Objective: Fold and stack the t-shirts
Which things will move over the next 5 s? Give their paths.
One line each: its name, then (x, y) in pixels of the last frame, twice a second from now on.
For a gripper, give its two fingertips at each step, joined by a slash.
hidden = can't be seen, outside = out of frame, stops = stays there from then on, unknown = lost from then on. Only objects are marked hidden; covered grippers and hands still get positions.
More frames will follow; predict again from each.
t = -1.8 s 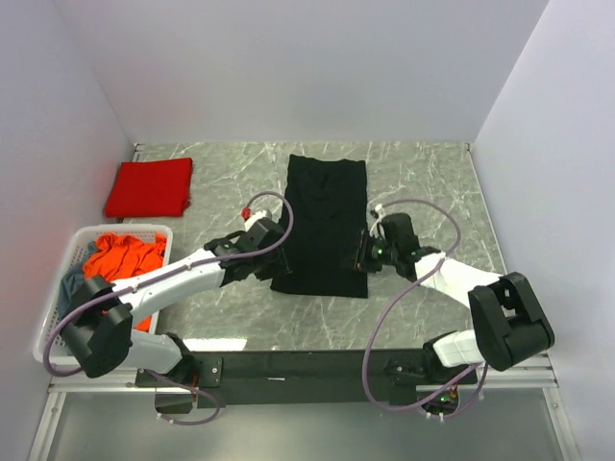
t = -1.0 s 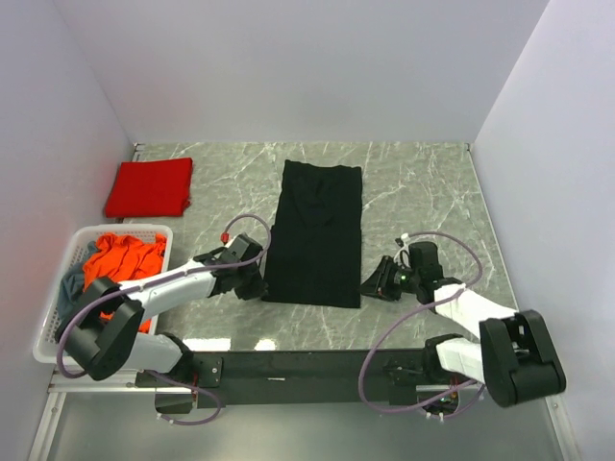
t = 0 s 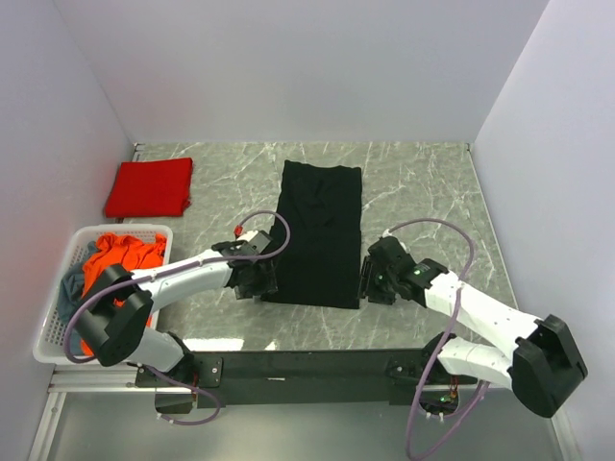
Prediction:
black t-shirt: (316, 236) (316, 236) (316, 236) (316, 237) (314, 240) (306, 290) (306, 279) (304, 271) (300, 264) (297, 260) (295, 259)
robot's left gripper: (252, 296)/(271, 292) (260, 297)/(267, 296) (266, 297)/(266, 297) (266, 297)/(266, 297) (267, 301)/(267, 301) (265, 376)/(265, 376) (263, 316)/(264, 316) (253, 285)/(253, 285) (247, 251)/(247, 251) (244, 247)/(244, 247) (217, 245)/(245, 232)
robot's right gripper: (355, 295)/(368, 299) (349, 303)/(363, 305) (348, 308)/(360, 309) (347, 308)/(358, 309) (352, 309)/(352, 309) (373, 337)/(373, 337) (375, 286)/(375, 286) (355, 248)/(355, 248) (340, 219)/(340, 219) (331, 218)/(333, 217) (327, 207)/(337, 207)

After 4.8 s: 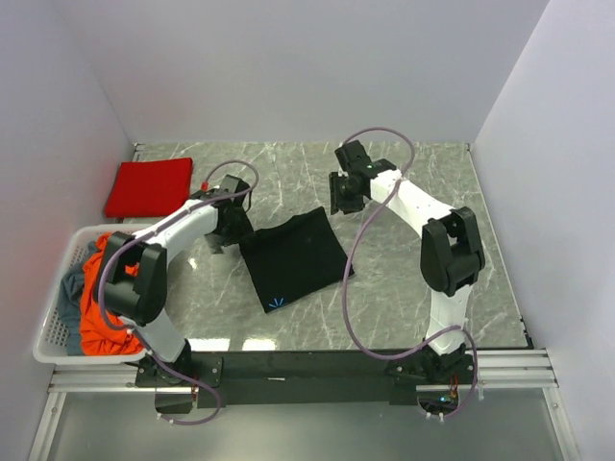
black t-shirt: (295, 259) (295, 259) (291, 252) (286, 244) stops
robot's left gripper: (224, 251)/(247, 242) (238, 250)/(252, 244) (256, 226)/(261, 223) (245, 218)/(264, 206) (257, 273)/(259, 271) (242, 274)/(247, 270) (249, 224)/(252, 222) (241, 228)/(243, 226) (211, 220)/(229, 205) (184, 246)/(213, 229) (181, 253)/(209, 235)
robot's right gripper: (332, 213)/(343, 212) (305, 214)/(313, 214) (301, 215)/(305, 219) (313, 205)/(317, 208) (299, 259)/(302, 262) (312, 262)/(315, 264) (294, 210)/(296, 212) (317, 206)/(318, 210) (305, 205)/(312, 207) (253, 286)/(266, 274) (241, 292)/(251, 280)

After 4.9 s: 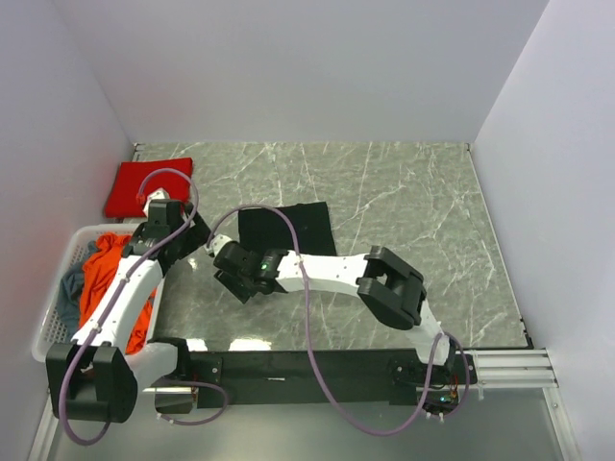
black t-shirt: (286, 244) (287, 244) (287, 242) (287, 241) (287, 241) (287, 241) (279, 238) (255, 224) (220, 197) (203, 188) (189, 181)
robot's left gripper: (181, 252)/(209, 234) (184, 254)/(212, 237) (209, 252)/(232, 233) (229, 258)/(246, 234) (244, 265)/(260, 243) (252, 253)/(257, 247) (248, 238)/(248, 238) (223, 211)/(223, 211) (192, 177)/(192, 177) (175, 163)/(175, 163) (164, 153)/(164, 153)
robot's right gripper: (240, 292)/(251, 280) (247, 285)/(250, 281) (258, 272)/(258, 272) (258, 270)/(258, 270) (257, 267)/(257, 267) (256, 269)/(256, 269) (258, 279)/(266, 274) (290, 293)/(309, 281) (320, 306)/(346, 295) (324, 305)/(351, 293) (325, 301)/(351, 289)

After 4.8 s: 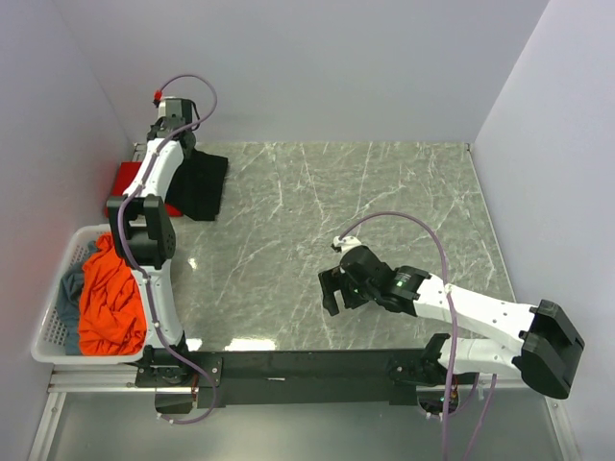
black t-shirt: (194, 182) (183, 179) (175, 179) (165, 179) (158, 180) (151, 182) stops
robot's left gripper: (167, 157)/(167, 156) (154, 151)/(155, 151) (141, 151)/(141, 151) (125, 162)/(125, 162) (120, 171)/(120, 171) (114, 171)/(115, 172) (110, 172)/(133, 171) (154, 136)/(184, 125) (134, 174)/(171, 155) (112, 256)/(145, 232) (119, 258)/(150, 235)
robot's right gripper: (325, 303)/(351, 292) (325, 300)/(352, 288) (324, 299)/(350, 288) (321, 298)/(348, 287) (321, 297)/(347, 285) (320, 296)/(346, 284) (320, 296)/(346, 285) (339, 267)/(369, 261) (415, 227)/(449, 237) (444, 244)/(477, 254) (444, 244)/(477, 254)

